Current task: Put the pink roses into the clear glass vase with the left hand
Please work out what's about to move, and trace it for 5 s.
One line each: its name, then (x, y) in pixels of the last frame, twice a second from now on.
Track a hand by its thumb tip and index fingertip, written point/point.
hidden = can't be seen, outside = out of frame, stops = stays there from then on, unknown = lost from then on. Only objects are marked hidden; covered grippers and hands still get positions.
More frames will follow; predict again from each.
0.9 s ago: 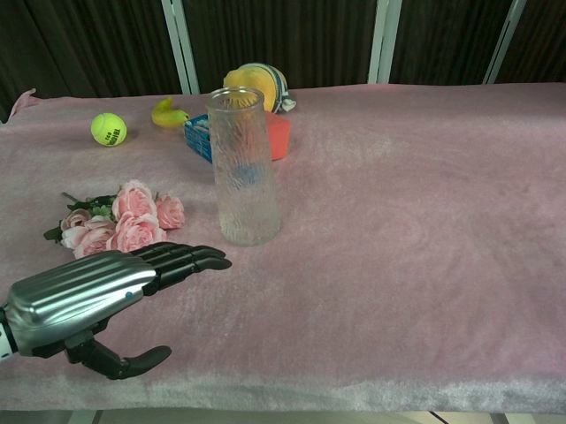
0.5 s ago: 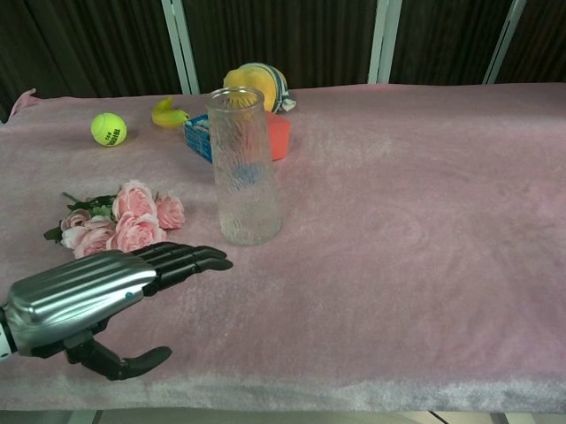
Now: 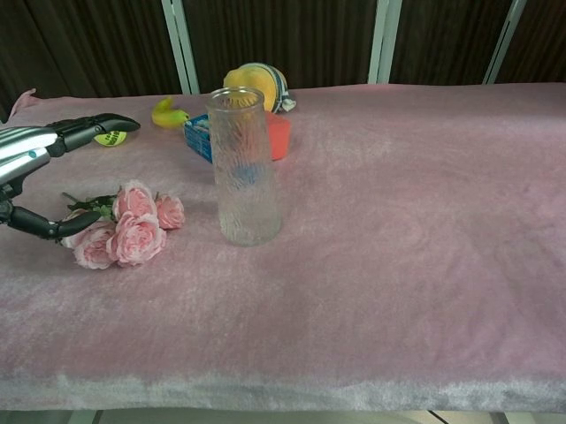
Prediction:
pink rose bouquet: (121, 223) (121, 223) (116, 229) (85, 226) (51, 144) (15, 42) (115, 8) (187, 4) (192, 22) (197, 42) (219, 56)
left robot hand: (99, 215)/(139, 126) (134, 248)/(182, 171) (130, 263)/(175, 195) (134, 231)/(147, 212) (99, 123)/(105, 121) outside outside outside outside outside outside

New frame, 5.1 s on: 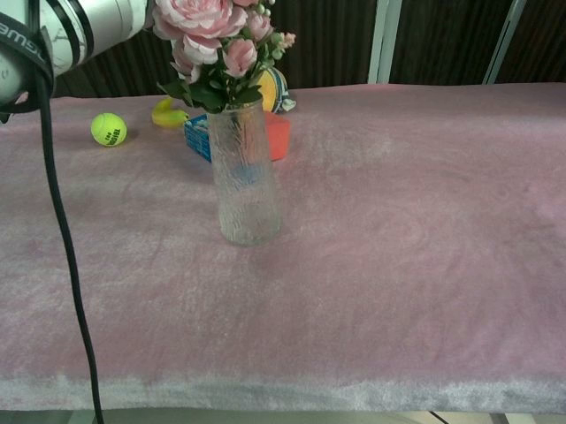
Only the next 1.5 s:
pink rose bouquet: (223, 58) (239, 60) stops

